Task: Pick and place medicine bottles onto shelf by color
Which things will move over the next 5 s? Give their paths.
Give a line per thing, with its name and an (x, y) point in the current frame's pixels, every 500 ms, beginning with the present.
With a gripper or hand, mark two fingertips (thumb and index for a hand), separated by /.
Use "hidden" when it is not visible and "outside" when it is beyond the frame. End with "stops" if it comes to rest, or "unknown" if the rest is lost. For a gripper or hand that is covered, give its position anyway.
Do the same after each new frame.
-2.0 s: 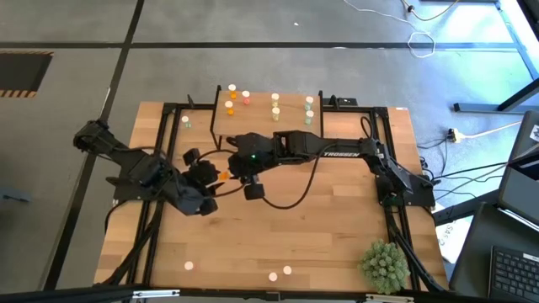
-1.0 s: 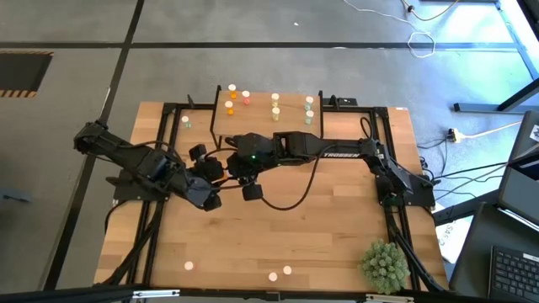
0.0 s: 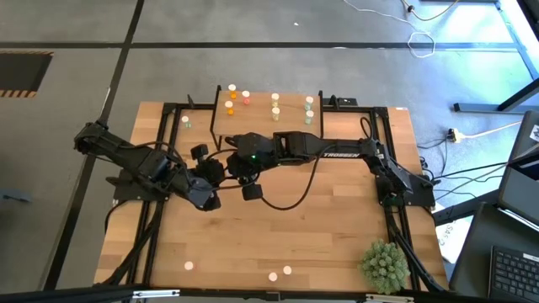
orange bottle with white cap: (225, 175) (225, 175) (226, 173) (225, 160) (220, 138) (218, 135) (220, 133) (224, 128) (230, 126) stops
robot's left gripper: (227, 173)/(228, 177) (227, 173)/(228, 176) (227, 175)/(227, 178) (224, 156)/(226, 159) (219, 133)/(221, 136) (220, 131)/(222, 134) (222, 131)/(224, 133) (223, 125)/(226, 126) (232, 121)/(234, 123) stops
robot's right gripper: (228, 178)/(227, 170) (228, 179)/(227, 169) (231, 179)/(229, 165) (252, 164)/(250, 150) (271, 159)/(269, 144) (283, 162)/(281, 148) (289, 148)/(290, 134) (282, 153)/(283, 139) (279, 146)/(281, 133) stops

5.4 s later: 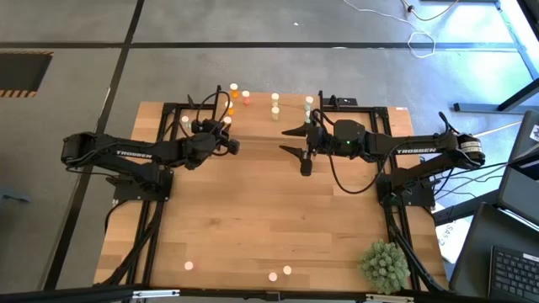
robot's left gripper: (228, 122)/(231, 123) (229, 120)/(231, 122) (228, 120)/(231, 122) (225, 119)/(233, 123) (225, 119)/(233, 123) (227, 117)/(235, 122) (223, 115)/(231, 120) (222, 112)/(231, 119) (220, 143)/(224, 154) (202, 181)/(204, 191) (189, 212)/(192, 221)

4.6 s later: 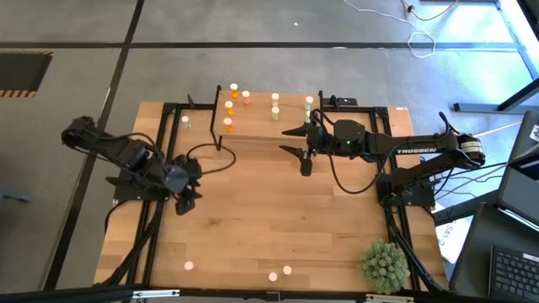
robot's left gripper: (201, 187)/(202, 197) (186, 217)/(190, 226) (180, 244)/(185, 252) (181, 258)/(186, 266) (183, 257)/(188, 266) (184, 257)/(189, 266) (183, 257)/(188, 266) (184, 257)/(190, 266) (186, 259)/(192, 267) stops
robot's right gripper: (279, 145)/(282, 133) (279, 148)/(281, 135) (288, 175)/(283, 162) (299, 176)/(294, 163) (312, 192)/(305, 181) stops

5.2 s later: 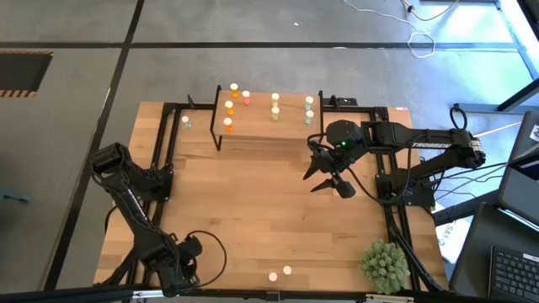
pink bottle with white cap: hidden hidden hidden hidden hidden hidden hidden (229, 120) (233, 108) (241, 103) hidden
robot's left gripper: (187, 262)/(192, 271) (188, 263)/(193, 272) (189, 264)/(194, 273) (189, 266)/(193, 271) (190, 267)/(193, 271) (202, 256)/(205, 261) (221, 208)/(224, 213) (227, 143)/(229, 148) (227, 102)/(229, 106) (240, 105)/(242, 110) (244, 111)/(245, 115)
robot's right gripper: (311, 191)/(303, 180) (311, 191)/(303, 180) (311, 191)/(303, 180) (310, 191)/(303, 180) (310, 191)/(303, 180) (310, 191)/(303, 180) (307, 189)/(300, 177) (291, 146)/(293, 133) (293, 126)/(298, 116) (297, 119)/(303, 109) (299, 118)/(303, 107)

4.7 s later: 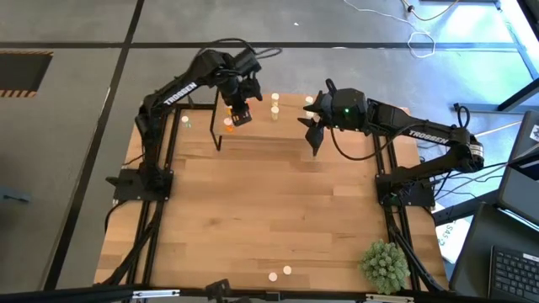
human hand: outside outside outside outside outside (216, 300)/(211, 290) (216, 297)/(208, 286) (214, 292)/(204, 284) (207, 297)/(196, 290) outside outside
robot's left gripper: (244, 110)/(245, 114) (244, 111)/(245, 115) (245, 110)/(246, 114) (245, 111)/(246, 115) (244, 109)/(246, 114) (246, 108)/(248, 115) (245, 107)/(248, 116) (243, 103)/(247, 115) (240, 97)/(244, 111) (224, 91)/(231, 106) (209, 111)/(217, 124)

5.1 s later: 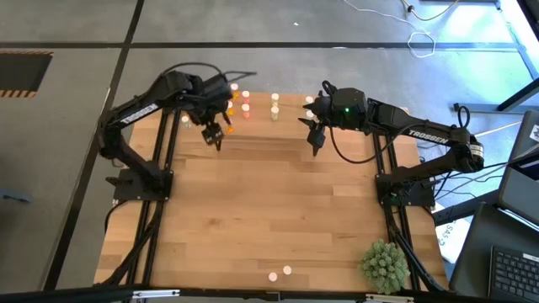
robot's left gripper: (208, 117)/(215, 130) (193, 128)/(203, 140) (189, 129)/(200, 140) (201, 142)/(208, 157) (209, 164)/(215, 179) (209, 168)/(215, 183) (211, 179)/(216, 196) (209, 185)/(212, 203) (207, 192)/(208, 210) stops
robot's right gripper: (298, 118)/(303, 107) (298, 118)/(303, 107) (298, 118)/(303, 107) (298, 118)/(303, 107) (298, 123)/(302, 111) (313, 187)/(306, 176) (306, 221)/(299, 210) (297, 246)/(290, 235) (298, 259)/(289, 248) (297, 261)/(291, 250) (292, 269)/(285, 257)

